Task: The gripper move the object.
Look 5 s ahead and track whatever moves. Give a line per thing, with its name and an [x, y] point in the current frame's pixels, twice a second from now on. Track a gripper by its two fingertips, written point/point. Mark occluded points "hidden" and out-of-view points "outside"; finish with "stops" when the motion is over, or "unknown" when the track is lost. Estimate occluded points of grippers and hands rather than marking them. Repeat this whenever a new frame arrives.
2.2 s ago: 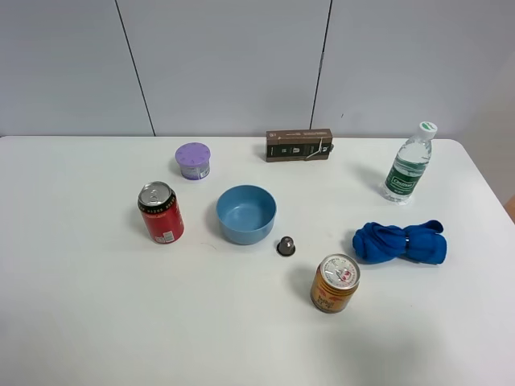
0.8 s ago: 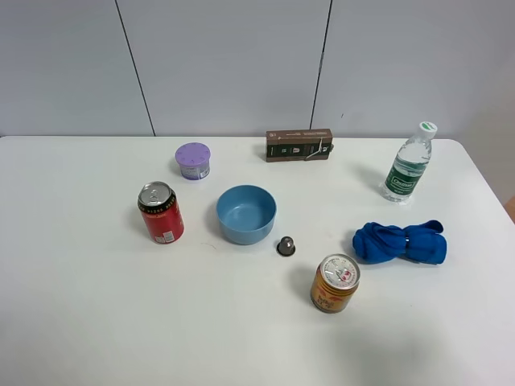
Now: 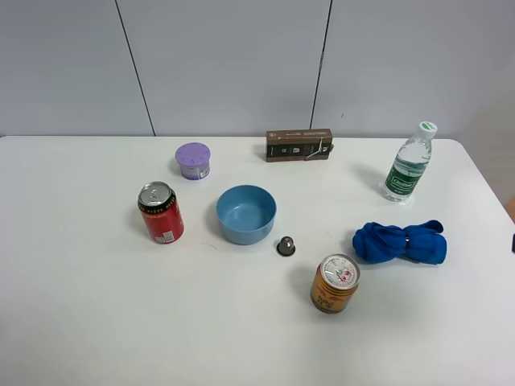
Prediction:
black robot gripper: outside outside [475, 207]/[488, 185] [442, 205]/[461, 183] [393, 217]/[413, 193] [358, 244]/[375, 211] [349, 263]/[366, 223] [344, 275]/[362, 230] [340, 276]/[359, 228] [341, 274]/[357, 227] [339, 285]/[356, 240]

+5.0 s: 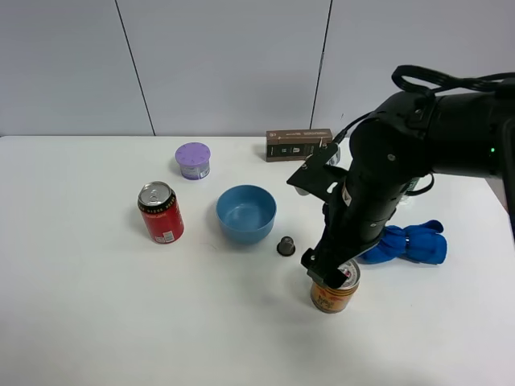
gold drink can: [335, 284] [335, 284] [335, 284] [335, 283] [335, 282] [335, 280] [331, 271] [305, 226] [253, 194] [180, 205] [155, 249]
black robot gripper: [339, 285]/[356, 240] [327, 296]/[353, 252] [329, 300]/[355, 255] [332, 305]/[354, 260] [336, 301]/[348, 262] [341, 297]/[342, 264] [343, 287]/[333, 259] [326, 239]/[306, 213] [269, 202]/[254, 179] [196, 212]/[181, 188] [172, 257]/[154, 233]

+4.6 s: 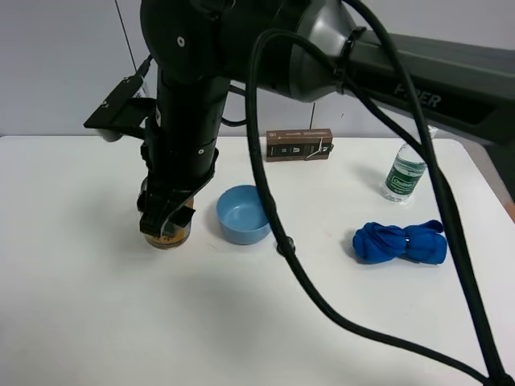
gold drink can: [166, 216] [150, 262] [134, 265] [136, 273] [137, 280] stops
black robot gripper: [183, 223]/[167, 199] [167, 271]/[149, 246] [152, 279]/[133, 250] [152, 286]/[133, 258] [152, 292]/[133, 265] [153, 292]/[135, 265] [153, 292]/[135, 265] [147, 299]/[144, 256] [143, 294]/[146, 243] [120, 264]/[144, 205] [101, 210]/[150, 139]

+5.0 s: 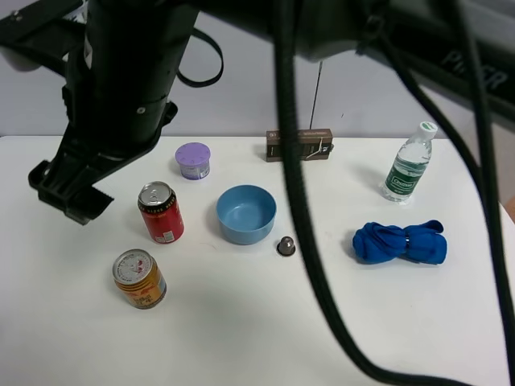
black robot gripper: [101, 210]/[150, 139] [161, 152]/[209, 101] [239, 106]/[289, 70] [328, 77]/[384, 52] outside outside outside outside outside outside outside

